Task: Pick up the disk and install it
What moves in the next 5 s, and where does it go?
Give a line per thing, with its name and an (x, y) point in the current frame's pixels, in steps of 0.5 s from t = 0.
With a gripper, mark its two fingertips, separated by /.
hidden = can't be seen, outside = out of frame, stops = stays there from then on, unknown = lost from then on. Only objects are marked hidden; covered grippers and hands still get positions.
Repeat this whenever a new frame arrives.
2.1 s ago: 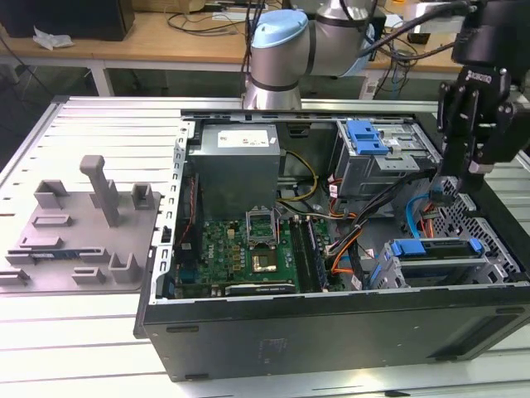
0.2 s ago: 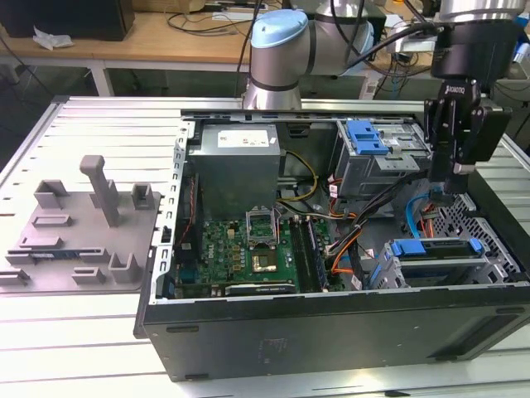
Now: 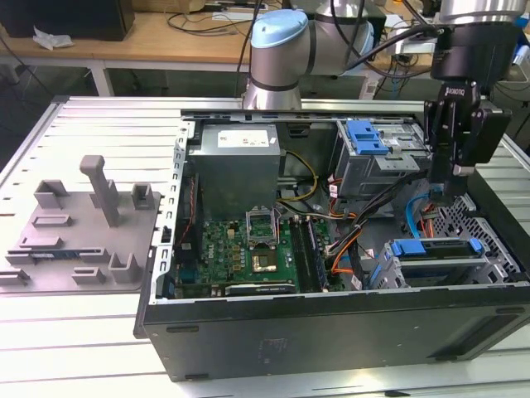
gripper: (440, 183)/(456, 193) (445, 187)/(455, 194) (445, 189)/(455, 196) (444, 192)/(454, 199) (441, 194)/(450, 201) (441, 194)/(449, 201) (441, 195)/(450, 202) (443, 196)/(445, 197) (443, 196)/(445, 198) (444, 199)/(447, 201) (449, 201)/(452, 203)

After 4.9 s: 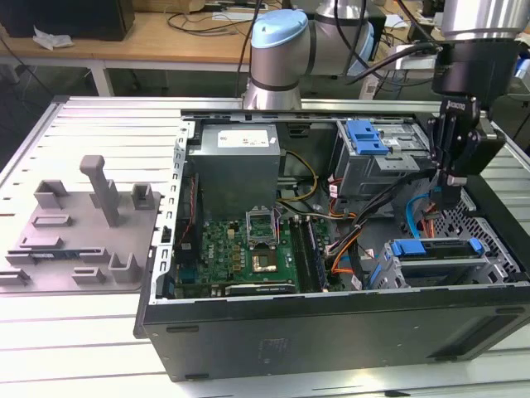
black SATA power connector: (443, 201) (443, 201) (442, 201) (440, 200) (441, 199) (446, 203) (448, 205) (449, 206) (450, 206) (452, 209) (454, 212)
gripper: (448, 201)/(451, 203) (451, 203)/(454, 205) (446, 200)/(448, 203) (442, 196)/(444, 199) (449, 197)/(451, 200) (453, 202)/(455, 206) (455, 205)/(457, 208) (454, 205)/(456, 209) (454, 205)/(456, 209) (456, 207)/(458, 212) (457, 211)/(459, 216)

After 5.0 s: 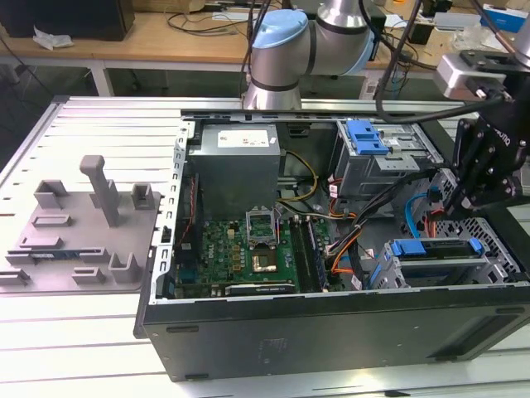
black SATA power connector: (454, 212) (454, 214) (455, 215) (455, 216) (455, 216) (457, 218) (460, 224) stops
gripper: (457, 211)/(459, 216) (458, 214)/(460, 218) (458, 214)/(460, 218) (458, 214)/(461, 219) (458, 215)/(461, 219) (460, 216)/(463, 220) (464, 222)/(467, 226) stops

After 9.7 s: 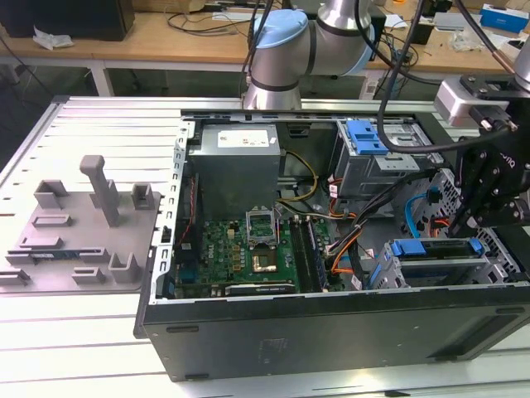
black SATA power connector: (458, 231) (457, 232) (457, 234) (456, 235) (455, 236) stops
gripper: (462, 229)/(465, 233) (462, 230)/(464, 234) (461, 231)/(463, 235) (460, 232)/(462, 237) (459, 234)/(462, 238) (458, 236)/(461, 240) (457, 238)/(459, 243) (455, 237)/(460, 245) (461, 222)/(469, 236) (467, 214)/(475, 227) (467, 214)/(475, 227)

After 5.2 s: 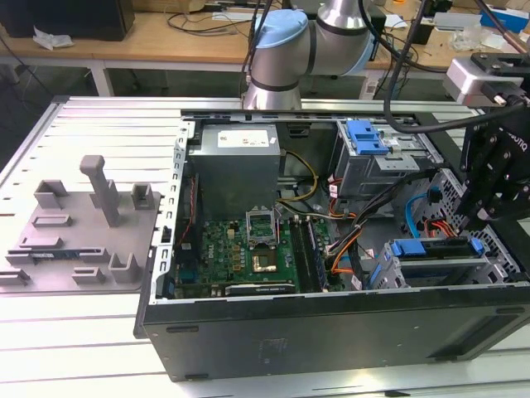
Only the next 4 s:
gripper: (467, 214)/(475, 227) (467, 213)/(474, 227) (466, 213)/(474, 227) (466, 213)/(474, 227) (465, 212)/(473, 225) (459, 201)/(468, 211) (466, 190)/(476, 200) (465, 184)/(475, 191) (453, 180)/(462, 186)

